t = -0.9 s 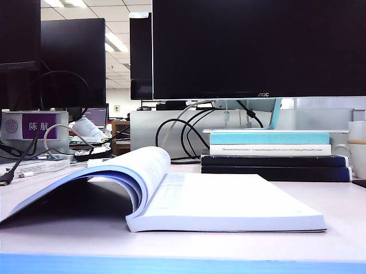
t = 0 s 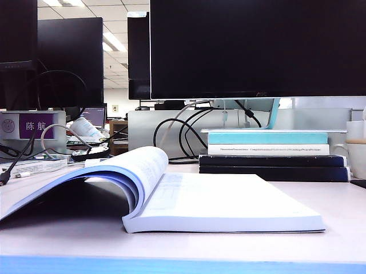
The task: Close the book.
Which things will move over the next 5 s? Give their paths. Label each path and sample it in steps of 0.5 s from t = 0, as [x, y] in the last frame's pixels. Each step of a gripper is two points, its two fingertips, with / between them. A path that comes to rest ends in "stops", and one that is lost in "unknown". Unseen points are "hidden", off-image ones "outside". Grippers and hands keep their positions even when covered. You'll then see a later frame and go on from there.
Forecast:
blue paperback book: [177, 194] [177, 194] [177, 194] [177, 194] [177, 194] [177, 194] [175, 191] [184, 196] [194, 201] stops
robot's left gripper: outside outside [16, 53]/[25, 45] [44, 140]/[58, 128] [53, 162]/[53, 161] [69, 192]/[70, 191] [102, 189]/[103, 189] [131, 111]/[131, 111] [158, 98]/[158, 98] [96, 55]/[96, 54] outside
robot's right gripper: outside outside [323, 58]/[323, 58] [284, 68]/[284, 68] [269, 68]/[269, 68] [243, 78]/[243, 78] [244, 82]/[244, 82] [244, 82]/[244, 82] [264, 93]/[264, 93] [278, 76]/[278, 76] [320, 6]/[320, 6]

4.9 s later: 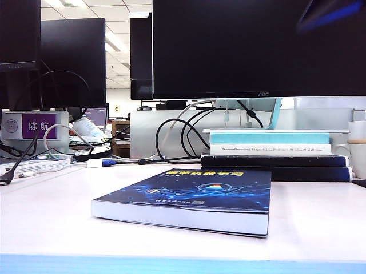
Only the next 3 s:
robot's right gripper: [308, 18]/[308, 18] outside outside outside outside outside outside

